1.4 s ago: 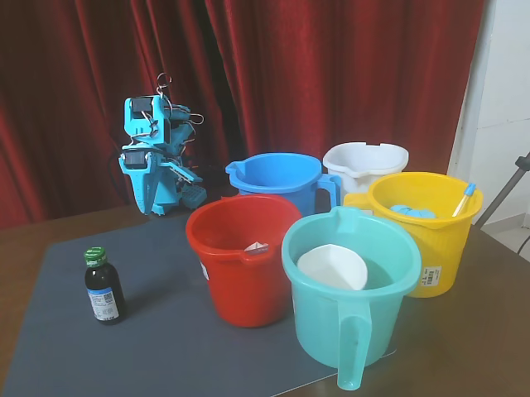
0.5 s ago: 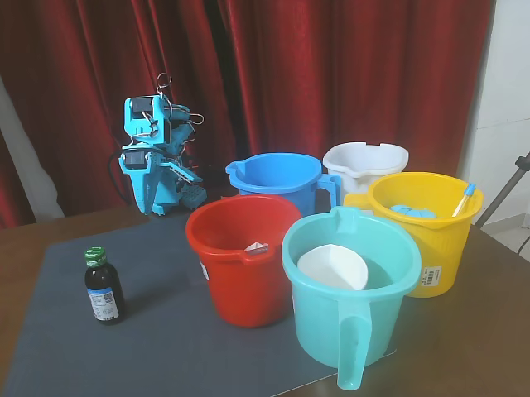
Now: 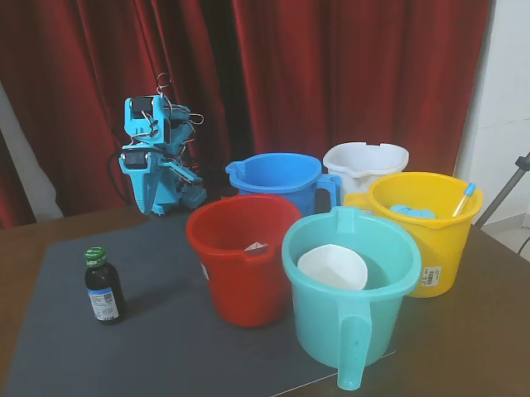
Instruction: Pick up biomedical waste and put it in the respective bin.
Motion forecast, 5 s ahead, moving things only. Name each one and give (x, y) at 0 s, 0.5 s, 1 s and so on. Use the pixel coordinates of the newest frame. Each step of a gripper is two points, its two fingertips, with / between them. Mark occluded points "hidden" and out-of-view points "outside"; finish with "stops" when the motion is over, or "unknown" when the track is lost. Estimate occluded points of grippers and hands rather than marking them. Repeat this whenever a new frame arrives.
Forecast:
gripper: (148, 214)/(148, 214) (147, 214)/(147, 214) (126, 174)/(125, 173) (139, 222)/(119, 220) (162, 228)/(138, 231) (153, 229)/(112, 234) (138, 230)/(96, 233) (139, 273)/(96, 276) (140, 307)/(97, 311) (133, 305)/(88, 309) (133, 305)/(88, 310)

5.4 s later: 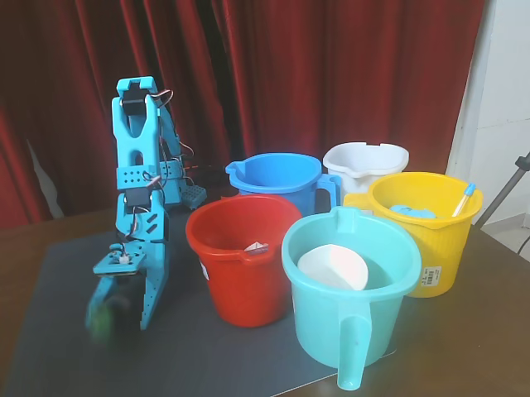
dark medicine bottle with green cap: (106, 316) (123, 357) (127, 366) (127, 366) (127, 366) (111, 367) (89, 370) (105, 205) (185, 92) (262, 97) (263, 100)
gripper: (138, 333)/(99, 337) (117, 329)/(116, 329) (146, 321)/(102, 330) (151, 316)/(103, 329) (166, 355)/(118, 367) (138, 365)/(116, 369) (102, 368)/(81, 370) (108, 166)/(85, 167) (195, 98)/(180, 96) (256, 99)/(249, 96) (264, 99)/(260, 96)

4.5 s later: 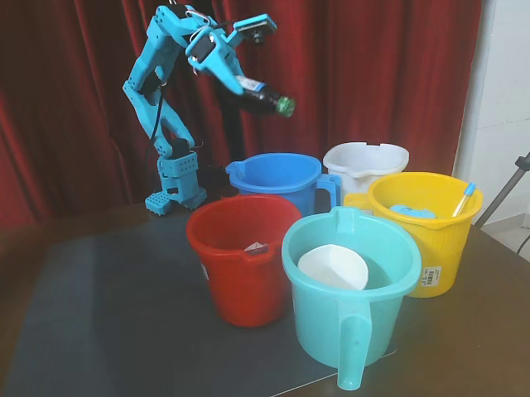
dark medicine bottle with green cap: (262, 97) (263, 100) (265, 103) (267, 107) (265, 151) (264, 189) hidden hidden hidden hidden hidden
gripper: (256, 99)/(249, 96) (264, 99)/(260, 96) (263, 109)/(260, 106) (261, 110)/(257, 106) (262, 112)/(257, 107) (269, 107)/(265, 102) (239, 87)/(237, 86) (146, 77)/(145, 76) (154, 172)/(154, 172) (165, 213)/(165, 213) (166, 213)/(165, 213)

